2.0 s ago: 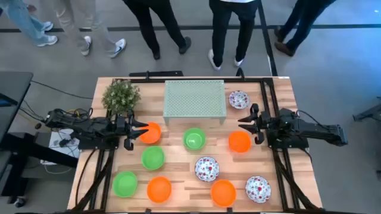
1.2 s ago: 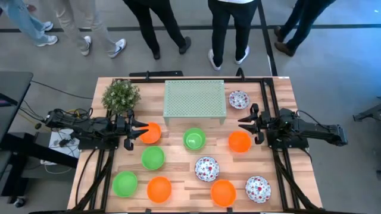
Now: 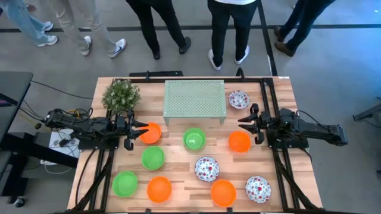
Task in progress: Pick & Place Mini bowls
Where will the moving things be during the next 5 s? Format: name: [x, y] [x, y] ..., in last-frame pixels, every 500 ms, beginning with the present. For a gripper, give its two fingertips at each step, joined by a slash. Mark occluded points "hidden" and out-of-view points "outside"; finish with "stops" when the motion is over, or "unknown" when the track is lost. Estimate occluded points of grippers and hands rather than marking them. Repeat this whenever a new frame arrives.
robot's left gripper: [149, 126]/[149, 130] [149, 126]/[149, 130] [149, 126]/[149, 130] [149, 126]/[149, 130] [149, 126]/[149, 130] [149, 126]/[149, 130] [148, 126]/[148, 130] [147, 122]/[147, 126] [156, 125]/[157, 129] [148, 139]/[148, 143] [142, 141]/[142, 145]

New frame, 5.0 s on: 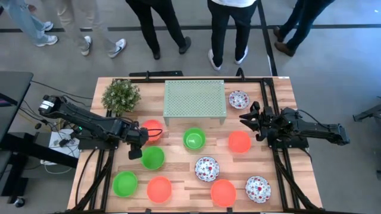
orange bowl: [151, 130] [153, 129] [154, 129] [152, 128] [159, 123] [165, 117] [170, 111] [171, 99] [171, 96] stops
robot's left gripper: [142, 141]/[142, 145] [147, 139]/[147, 143] [148, 137]/[148, 141] [150, 137]/[150, 139] [155, 139]/[155, 139] [164, 140]/[164, 140] [172, 120]/[172, 120] [171, 107]/[171, 107] [172, 107]/[172, 107] [172, 106]/[172, 108] [174, 105]/[174, 110]

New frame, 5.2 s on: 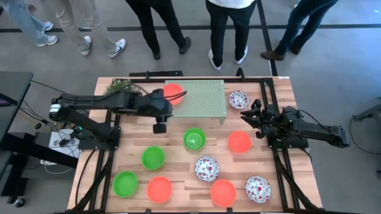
robot's left gripper: [172, 110]/[173, 115] [166, 144]/[165, 148] [170, 140]/[170, 144] stops
robot's right gripper: [241, 117]/[240, 113] [243, 123]/[241, 119] [232, 130]/[231, 126] [212, 156]/[210, 152] [207, 162]/[207, 159] [209, 161]/[210, 158] [209, 162]/[209, 158] [210, 164]/[211, 160] [208, 164]/[208, 161] [206, 165]/[206, 162] [208, 156]/[209, 153]

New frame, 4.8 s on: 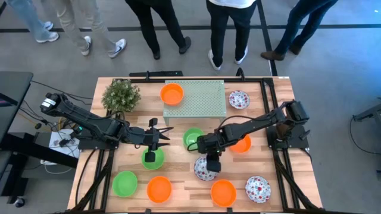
white floral bowl: [206, 168] [206, 168] [206, 168] [211, 171] [205, 150] [197, 99] [196, 95] stops
robot's right gripper: [207, 161]/[207, 158] [208, 157]/[208, 153] [208, 161]/[208, 158] [209, 162]/[209, 161] [203, 135]/[203, 135] [200, 90]/[200, 89] [201, 89]/[201, 88] [200, 89]/[201, 88] [199, 90]/[201, 88] [199, 92]/[202, 87] [204, 89]/[208, 83]

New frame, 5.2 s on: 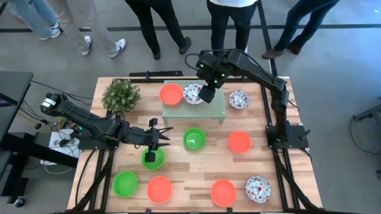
green bowl: [194, 139] [194, 139] [194, 139] [194, 139] [195, 139] [197, 139] [199, 139] [209, 126] [224, 106] [234, 93] [223, 91]
robot's right gripper: [205, 93]/[209, 88] [215, 123]/[216, 118] [223, 145]/[223, 140] [201, 159]/[200, 154] [196, 154]/[195, 149] [196, 147]/[196, 145] [197, 151]/[197, 150] [205, 147]/[205, 147] [221, 118]/[221, 118] [228, 104]/[228, 104] [217, 101]/[217, 101]

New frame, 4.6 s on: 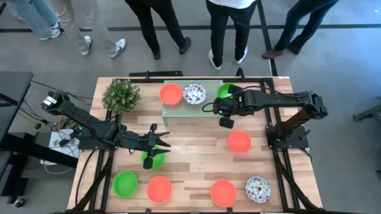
green bowl: [229, 94] [222, 90] [219, 91] [218, 93] stops
robot's right gripper: [224, 105]/[224, 105] [216, 100]/[216, 100] [214, 100]/[214, 100] [214, 101]/[214, 101] [213, 102]/[213, 101] [212, 103]/[212, 103] [211, 104]/[212, 103] [204, 104]/[205, 101] [210, 126]/[210, 123] [222, 130]/[222, 128] [224, 140]/[224, 138]

